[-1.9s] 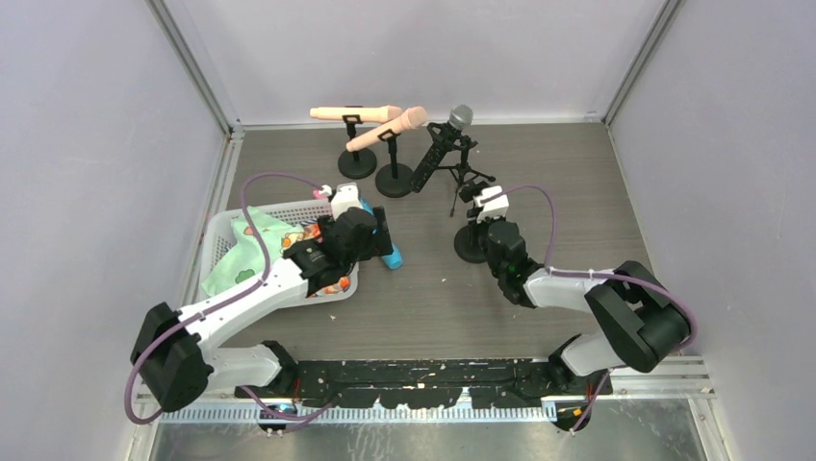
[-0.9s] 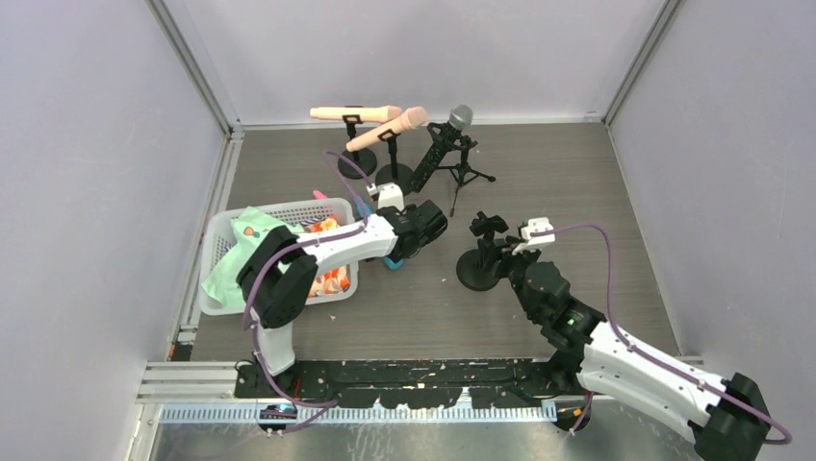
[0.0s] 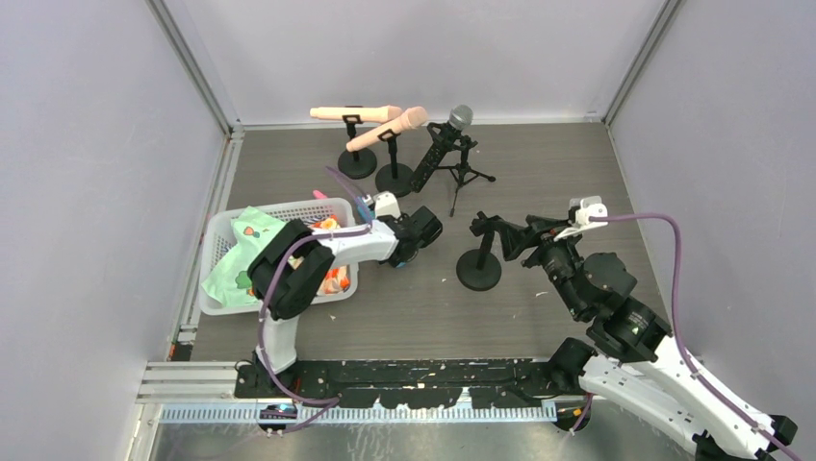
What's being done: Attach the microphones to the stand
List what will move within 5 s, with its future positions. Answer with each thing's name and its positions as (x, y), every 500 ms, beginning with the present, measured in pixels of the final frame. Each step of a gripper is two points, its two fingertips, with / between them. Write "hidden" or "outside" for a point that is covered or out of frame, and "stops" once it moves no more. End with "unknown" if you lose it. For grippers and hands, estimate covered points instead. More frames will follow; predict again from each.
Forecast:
blue microphone: (380, 236) (389, 252) (362, 227) (393, 217) (403, 229) (408, 237) (402, 229) (403, 194) (403, 170) (401, 178) (403, 185)
robot's left gripper: (383, 252)/(398, 245) (384, 277)/(403, 275) (352, 265)/(371, 268) (362, 250)/(379, 263) (380, 249)/(394, 260) (383, 254)/(395, 267) (374, 222)/(401, 251) (354, 195)/(386, 224) (371, 197)/(401, 222) (391, 206)/(400, 213) (395, 212)/(404, 221)
robot's right gripper: (497, 220)/(525, 215) (503, 210)/(534, 205) (481, 221)/(509, 203) (436, 248)/(446, 211) (410, 254)/(409, 213) (394, 251)/(391, 226) (389, 235)/(392, 217) (386, 197)/(401, 187) (379, 169)/(391, 169) (376, 174)/(387, 175) (392, 161)/(414, 160)

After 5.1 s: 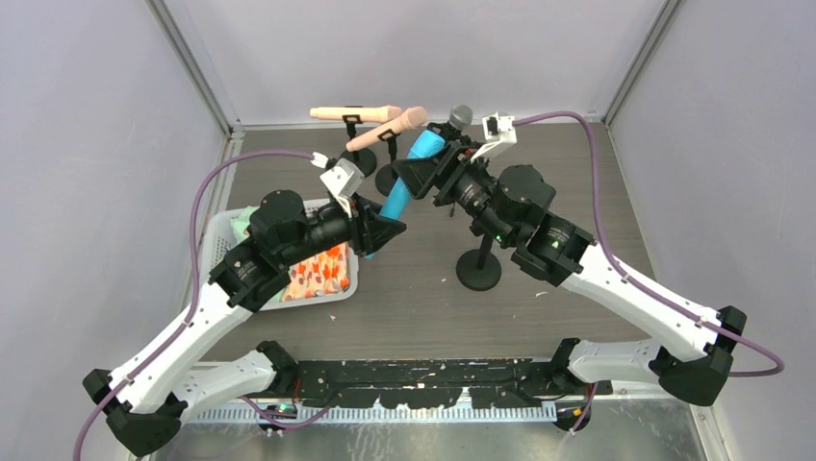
blue microphone: (404, 187) (405, 186) (460, 175) (563, 181) (552, 206) (531, 214) (516, 219) (513, 222) (516, 217) (519, 206) hidden
robot's left gripper: (396, 213)/(404, 222) (398, 213)/(407, 222) (401, 206)/(428, 229) (441, 205)/(464, 234) (469, 194)/(479, 231) (484, 200)/(484, 238) (487, 204)/(485, 239) (486, 224)/(485, 233) (486, 226)/(485, 231) (478, 205)/(481, 238) (490, 186)/(492, 222)
robot's right gripper: (394, 164)/(416, 163) (396, 170)/(411, 169) (456, 157)/(473, 158) (554, 162)/(576, 166) (536, 194)/(559, 185) (505, 204)/(523, 189) (498, 205)/(514, 189) (495, 211)/(509, 195) (491, 217)/(504, 201) (506, 202)/(522, 185) (507, 201)/(521, 185)

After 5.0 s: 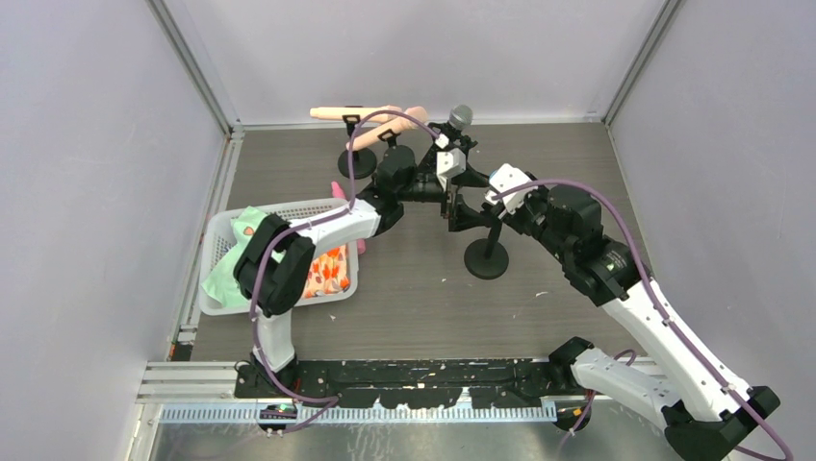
robot's left gripper: (490, 187)/(492, 222) (496, 200)/(496, 232) (497, 211)/(497, 218) (496, 212)/(496, 222) (497, 200)/(496, 230) (497, 199)/(496, 230) (480, 201)/(485, 231) (429, 187)/(450, 212) (381, 195)/(414, 210) (371, 199)/(405, 213) (369, 200)/(403, 214)
robot's right gripper: (507, 200)/(521, 185) (501, 199)/(516, 183) (501, 201)/(515, 186) (489, 200)/(503, 186) (490, 204)/(505, 191) (486, 201)/(518, 177) (502, 196)/(540, 174) (528, 204)/(568, 199) (501, 243)/(533, 243) (470, 252)/(501, 250) (481, 235)/(505, 237)

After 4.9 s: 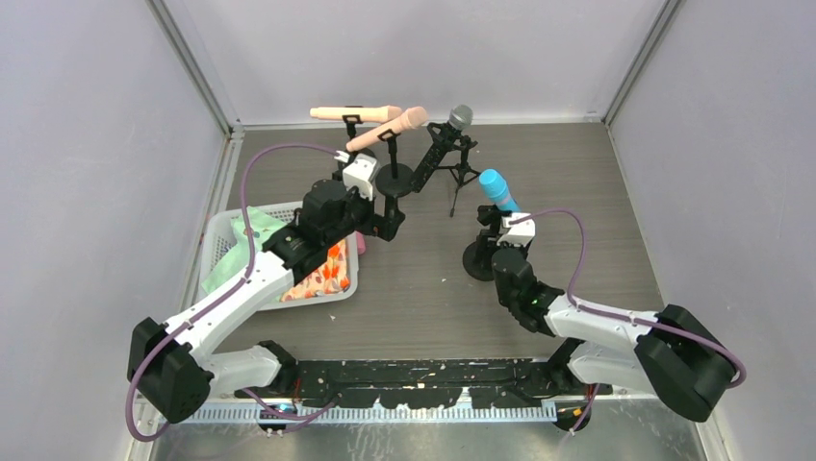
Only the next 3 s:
blue microphone: (506, 202) (512, 194) (530, 161) (513, 139) stops
black round-base microphone stand: (487, 246) (491, 240) (506, 210) (493, 185) stops
robot's left gripper: (369, 200)/(403, 214) (367, 200)/(402, 215) (361, 204)/(397, 218) (356, 206)/(392, 218) (343, 211)/(381, 218) (317, 223)/(357, 226) (281, 231)/(325, 230)
robot's right gripper: (480, 236)/(505, 238) (487, 227)/(498, 227) (505, 198)/(516, 199) (492, 173)/(502, 174) (480, 178)/(508, 179) (490, 197)/(525, 204) (539, 209)/(580, 218)

